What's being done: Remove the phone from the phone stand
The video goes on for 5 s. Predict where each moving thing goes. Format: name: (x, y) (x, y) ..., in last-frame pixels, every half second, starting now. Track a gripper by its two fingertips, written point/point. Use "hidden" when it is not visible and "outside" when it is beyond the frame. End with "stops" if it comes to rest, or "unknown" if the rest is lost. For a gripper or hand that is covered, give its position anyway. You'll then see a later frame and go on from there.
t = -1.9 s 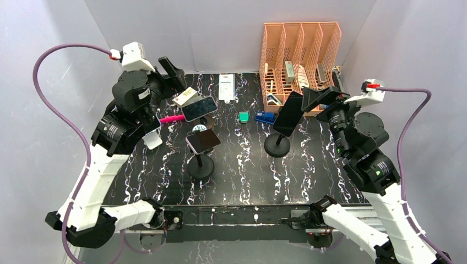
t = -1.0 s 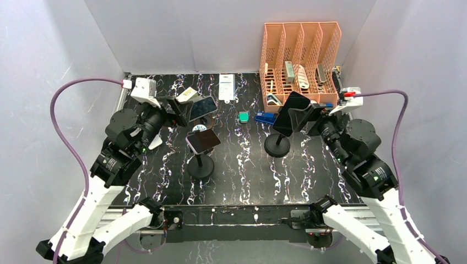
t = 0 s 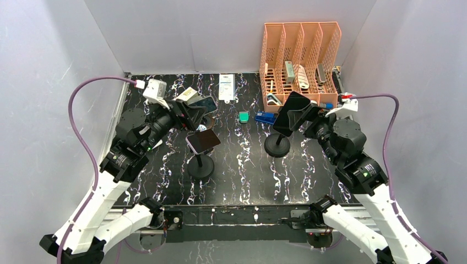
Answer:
black smartphone: (203, 141) (203, 141) (203, 141) (203, 141) (203, 141) (206, 142) (208, 142) (211, 143) (217, 146) (223, 149) (220, 152)
black phone stand with round base: (201, 159) (201, 159) (201, 159) (201, 159) (201, 159) (201, 159) (203, 158) (205, 158) (210, 160) (214, 161) (214, 162)
robot's left gripper: (188, 102)/(206, 106) (194, 101)/(211, 106) (197, 107)/(214, 110) (172, 130)/(188, 126) (185, 142)/(198, 138) (193, 143)/(200, 141) (197, 143)/(200, 142) (201, 143)/(204, 143) (211, 143)/(213, 143) (217, 141)/(219, 141) (214, 142)/(217, 142)
robot's right gripper: (289, 111)/(310, 115) (286, 106)/(306, 111) (294, 113)/(315, 116) (284, 121)/(303, 118) (258, 126)/(269, 117) (250, 124)/(259, 114) (249, 126)/(258, 116) stops

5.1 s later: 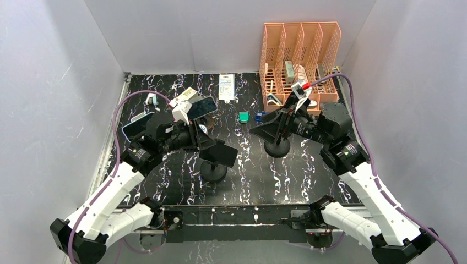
black smartphone: (218, 153) (217, 152) (217, 152) (217, 152) (217, 152) (217, 152) (217, 152) (218, 152) (225, 147) (233, 147) (235, 147)
black phone stand with round base: (214, 163) (214, 163) (214, 163) (214, 163) (214, 163) (214, 163) (214, 163) (214, 163) (217, 160) (226, 160) (228, 160)
robot's left gripper: (212, 142)/(216, 142) (202, 143)/(214, 142) (171, 143)/(187, 140) (188, 161)/(200, 163) (201, 159)/(211, 163) (207, 158)/(215, 162) (211, 159)/(217, 162) (214, 161)/(217, 162) (219, 155)/(222, 157) (228, 154)/(231, 155) (226, 155)/(228, 156)
robot's right gripper: (251, 128)/(260, 118) (250, 128)/(260, 118) (245, 127)/(254, 119) (227, 135)/(236, 125) (225, 134)/(235, 123) (228, 134)/(238, 122) (229, 136)/(239, 125) (230, 136)/(241, 125) (239, 140)/(251, 128) (246, 142)/(260, 129) (241, 141)/(257, 127)

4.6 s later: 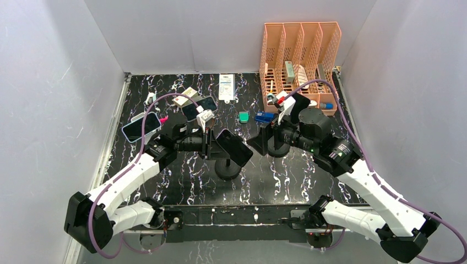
robot's left gripper: (228, 155)/(230, 156) (226, 155)/(229, 156) (227, 155)/(230, 155) (227, 155)/(230, 155) (226, 156)/(229, 156) (226, 156)/(229, 156) (226, 156)/(229, 156) (223, 156)/(230, 155) (214, 151)/(221, 153) (214, 146)/(219, 147) (222, 150)/(226, 151)
robot's right gripper: (247, 140)/(262, 128) (241, 143)/(257, 129) (238, 156)/(253, 141) (236, 163)/(248, 146) (231, 164)/(243, 147) (228, 159)/(242, 142) (228, 160)/(240, 145) (229, 161)/(240, 146) stops

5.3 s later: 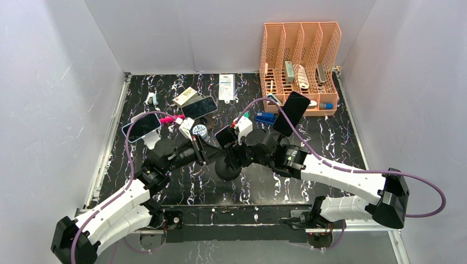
robot's right gripper: (225, 159)/(239, 149) (223, 161)/(240, 149) (229, 159)/(245, 145) (227, 162)/(242, 148) (226, 157)/(241, 143) (226, 158)/(240, 144) (226, 157)/(239, 146) (227, 159)/(240, 148) (227, 161)/(239, 151) (230, 165)/(241, 155) (230, 168)/(239, 157)

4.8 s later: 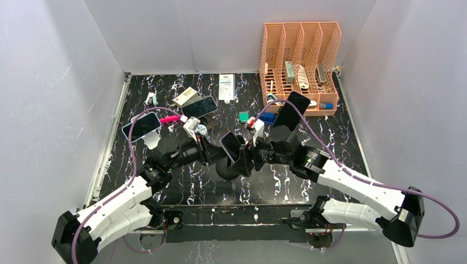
black smartphone: (235, 150) (236, 150) (231, 134) (227, 117) (226, 112) (225, 112) (225, 111) (215, 112) (186, 126) (186, 149) (200, 168)
robot's left gripper: (226, 150)/(229, 152) (216, 150)/(226, 153) (191, 126)/(204, 125) (201, 115)/(215, 115) (211, 113)/(223, 114) (223, 111)/(228, 112) (225, 111)/(226, 111) (215, 111)/(217, 111) (186, 121)/(188, 121) (192, 153)/(194, 154) (206, 173)/(208, 173)
robot's right gripper: (230, 168)/(240, 157) (231, 167)/(239, 156) (228, 152)/(237, 139) (217, 131)/(230, 120) (215, 126)/(228, 115) (215, 126)/(228, 115) (215, 125)/(228, 115) (214, 131)/(228, 117) (236, 131)/(250, 114) (241, 140)/(255, 123) (240, 147)/(252, 129)

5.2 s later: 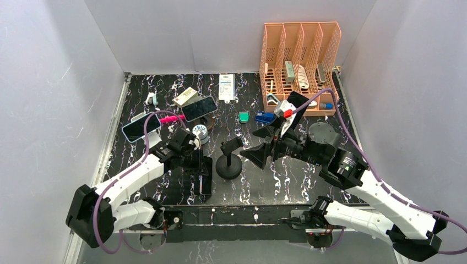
black phone stand with round base: (229, 159) (229, 159) (229, 159) (229, 159) (229, 159) (229, 159) (229, 159) (232, 157) (232, 146) (229, 129) (230, 116)
robot's left gripper: (205, 174)/(207, 174) (206, 172)/(207, 172) (201, 172)/(206, 171) (194, 171)/(202, 169) (182, 142)/(200, 140) (169, 139)/(188, 138) stops
robot's right gripper: (240, 151)/(252, 133) (241, 152)/(252, 134) (241, 152)/(252, 134) (242, 151)/(254, 134) (240, 145)/(256, 132) (237, 144)/(251, 133) (236, 145)/(244, 138) (239, 141)/(240, 140) (237, 126)/(238, 125) (236, 108)/(238, 107) (238, 94)/(240, 94)

